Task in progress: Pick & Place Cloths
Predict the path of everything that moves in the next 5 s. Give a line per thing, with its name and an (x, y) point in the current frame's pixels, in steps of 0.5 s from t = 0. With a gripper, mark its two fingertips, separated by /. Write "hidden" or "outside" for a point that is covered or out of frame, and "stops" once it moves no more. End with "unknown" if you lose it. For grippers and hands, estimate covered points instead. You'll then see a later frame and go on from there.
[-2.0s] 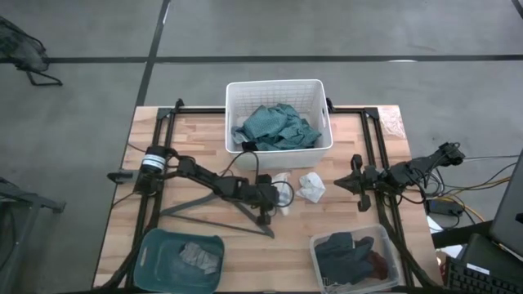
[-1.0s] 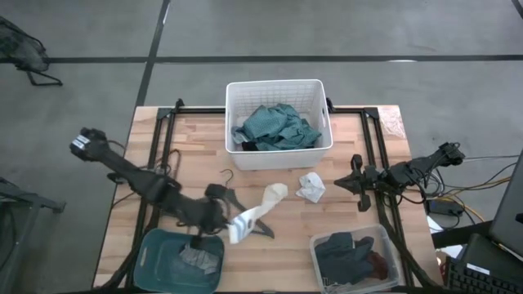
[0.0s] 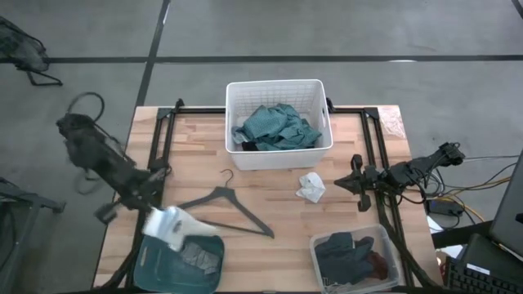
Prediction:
white sock with striped cuff: (175, 226) (160, 214) (194, 241) (172, 249) (181, 252) (191, 255) (199, 258) stops
robot's left gripper: (163, 212)/(162, 214) (163, 209)/(162, 211) (181, 235)/(180, 236) (149, 240)/(148, 242) (183, 260)/(182, 261) (192, 247)/(192, 248) (195, 248)/(195, 256) (198, 249)/(193, 261) (221, 215)/(215, 232) (227, 191)/(227, 208) (230, 195)/(230, 212)

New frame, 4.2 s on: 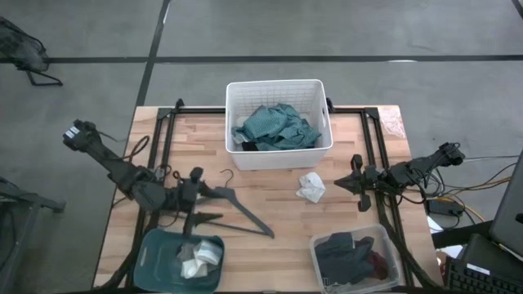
robot's left gripper: (225, 196)/(223, 214) (229, 192)/(228, 210) (231, 193)/(231, 211) (234, 186)/(235, 204) (241, 181)/(240, 198) (256, 176)/(256, 191) (270, 170)/(272, 183) (262, 170)/(262, 184) (245, 171)/(243, 185) (237, 176)/(232, 190) (236, 181)/(231, 195)
robot's right gripper: (334, 182)/(334, 182) (334, 182)/(334, 182) (334, 182)/(334, 182) (334, 182)/(334, 182) (334, 182)/(334, 182) (334, 182)/(334, 182) (334, 182)/(334, 182) (340, 172)/(340, 172) (333, 172)/(333, 172) (320, 168)/(324, 160) (313, 176)/(320, 166)

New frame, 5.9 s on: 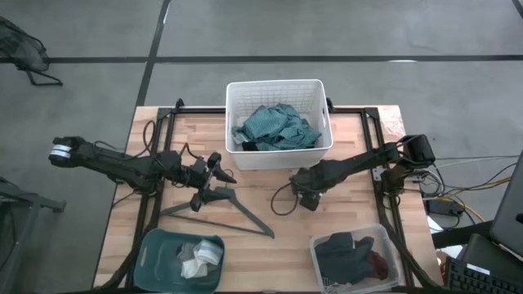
white sock with striped cuff: (201, 259) (201, 259) (201, 259) (201, 259) (201, 259) (201, 259) (201, 259) (201, 259) (199, 257) (198, 253) (197, 247)
small white cloth: hidden (310, 189) (268, 203) (257, 192) (248, 204) (221, 221) (191, 232) (201, 247) (196, 252) (192, 254) (186, 252)
teal plastic basket: (179, 261) (179, 261) (179, 261) (179, 261) (179, 261) (179, 261) (179, 261) (179, 261) (179, 259) (180, 256) (184, 251)
robot's left gripper: (236, 181)/(231, 195) (236, 181)/(231, 195) (246, 185)/(241, 198) (263, 187)/(259, 201) (262, 198)/(261, 201) (212, 224)/(212, 224) (187, 232)/(187, 233) (201, 254)/(200, 256) (190, 266)/(190, 270) (178, 264)/(182, 267) (170, 255)/(175, 258)
robot's right gripper: (310, 192)/(315, 183) (302, 190)/(302, 190) (274, 194)/(274, 194) (261, 192)/(261, 192) (264, 192)/(264, 192) (272, 197)/(272, 191) (275, 193)/(276, 183) stops

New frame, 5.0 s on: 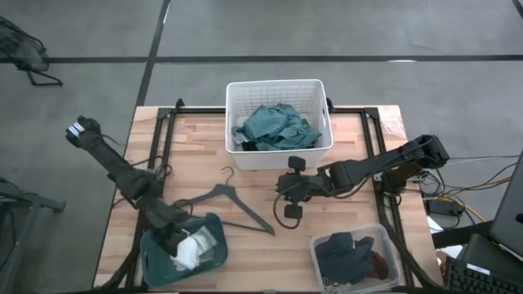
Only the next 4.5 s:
robot's left gripper: (170, 255)/(175, 258) (203, 210)/(201, 220) (219, 200)/(217, 211) (211, 185)/(209, 195) (201, 176)/(200, 187) (200, 178)/(199, 188) (201, 170)/(202, 180) stops
robot's right gripper: (276, 190)/(276, 186) (272, 195)/(272, 194) (284, 187)/(284, 187) (314, 179)/(314, 179) (329, 172)/(329, 172) (332, 177)/(332, 177) stops

